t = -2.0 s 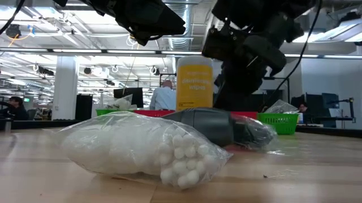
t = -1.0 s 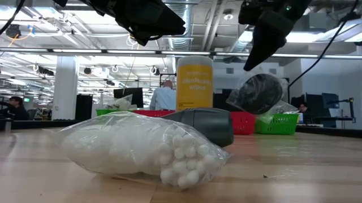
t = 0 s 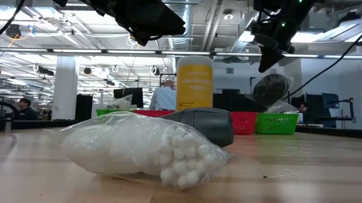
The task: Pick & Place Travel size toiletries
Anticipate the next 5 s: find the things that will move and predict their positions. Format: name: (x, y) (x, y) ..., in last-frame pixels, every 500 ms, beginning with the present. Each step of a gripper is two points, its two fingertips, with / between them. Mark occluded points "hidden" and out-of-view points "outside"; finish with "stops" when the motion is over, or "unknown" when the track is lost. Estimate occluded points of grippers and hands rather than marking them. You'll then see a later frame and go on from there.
black item in clear plastic bag: (270, 90) (272, 96) (273, 101) (274, 107) (276, 114) stops
robot's left gripper: (184, 30)/(184, 26) (184, 30)/(184, 26) (184, 30)/(184, 26) (184, 30)/(184, 26) (184, 30)/(184, 26) (184, 31)/(184, 27) (184, 31)/(184, 27) (178, 16)/(176, 9) (187, 31)/(179, 9) (197, 80)/(193, 66) (202, 109)/(200, 98)
robot's right gripper: (259, 71)/(259, 71) (265, 80)/(265, 80) (269, 90)/(269, 90) (268, 93)/(269, 93) (266, 94)/(270, 92) (255, 91)/(258, 90) (249, 77)/(251, 78) (257, 45)/(255, 52) (255, 52)/(251, 60) stops

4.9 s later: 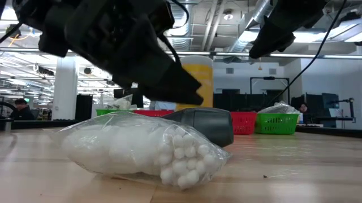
dark gray bottle: (190, 127) (187, 127) (186, 127) (183, 115) (169, 70) (161, 54) (156, 77) (153, 85) (149, 90) (149, 89) (153, 98)
robot's left gripper: (202, 100)/(199, 88) (199, 140)/(196, 138) (200, 146)/(200, 146) (200, 132)/(200, 129) (184, 85)/(186, 78) (171, 65)/(177, 59) (161, 85)/(170, 82) (155, 92)/(165, 90) (149, 96)/(160, 95) (150, 94)/(161, 92) (152, 103)/(163, 100)

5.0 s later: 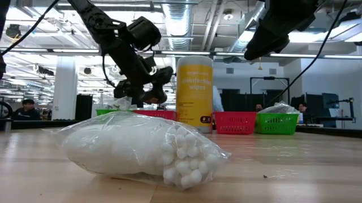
robot's left gripper: (152, 103)/(163, 100) (152, 106)/(163, 104) (153, 106)/(164, 103) (153, 104)/(167, 102) (168, 96)/(180, 92) (170, 85)/(176, 75) (164, 98)/(165, 90) (154, 141)/(146, 141) (148, 133)/(135, 127) (137, 138)/(120, 132) (126, 144)/(108, 139)

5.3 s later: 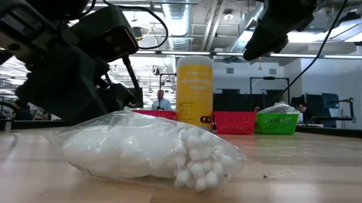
clear bag of cotton swabs: (148, 149) (159, 151) (166, 154) stops
robot's left gripper: (131, 142)/(114, 138) (142, 154)/(127, 153) (141, 149)/(140, 149) (134, 154)/(131, 153) (137, 157)/(121, 154) (146, 152)/(131, 149) (151, 151)/(137, 146) (159, 147)/(149, 142) (162, 134)/(162, 134) (165, 134)/(161, 131) (170, 135)/(159, 123)

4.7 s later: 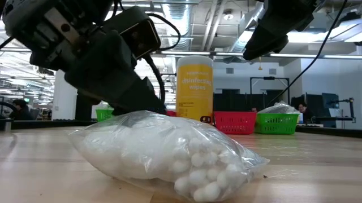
clear bag of cotton swabs: (166, 155) (166, 155) (168, 148) (175, 131) (171, 123) (158, 107) (138, 86) (122, 72) (119, 84) (112, 97) (113, 98)
robot's left gripper: (171, 124)/(162, 112) (172, 131)/(163, 119) (177, 141)/(169, 131) (174, 152)/(172, 151) (178, 101)/(178, 101) (154, 59)/(154, 59) (132, 40)/(132, 40) (112, 51)/(112, 51) (111, 67)/(111, 67) (107, 79)/(107, 79) (107, 83)/(107, 83)
robot's right gripper: (245, 54)/(243, 61) (245, 54)/(243, 61) (244, 53)/(242, 60) (244, 52)/(242, 59) (244, 52)/(242, 59) (244, 52)/(242, 59) (244, 52)/(242, 59) (243, 51)/(241, 58) (243, 51)/(241, 58) (243, 51)/(240, 58) (238, 49)/(236, 56)

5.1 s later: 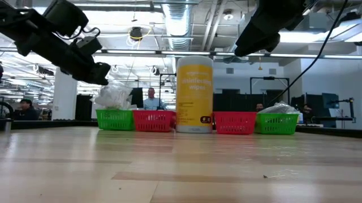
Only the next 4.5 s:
clear bag of cotton swabs: (113, 98) (119, 101) (121, 105) (123, 105) (122, 105) (122, 104) (120, 105) (119, 108) (121, 105) (122, 104)
robot's left gripper: (107, 83)/(107, 83) (113, 90)/(113, 90) (114, 102)/(114, 102) (117, 101)/(117, 101) (117, 100)/(118, 101) (114, 91)/(117, 92) (136, 86)/(137, 84) (127, 103)/(128, 103) (123, 113)/(125, 113) (130, 98)/(131, 97)

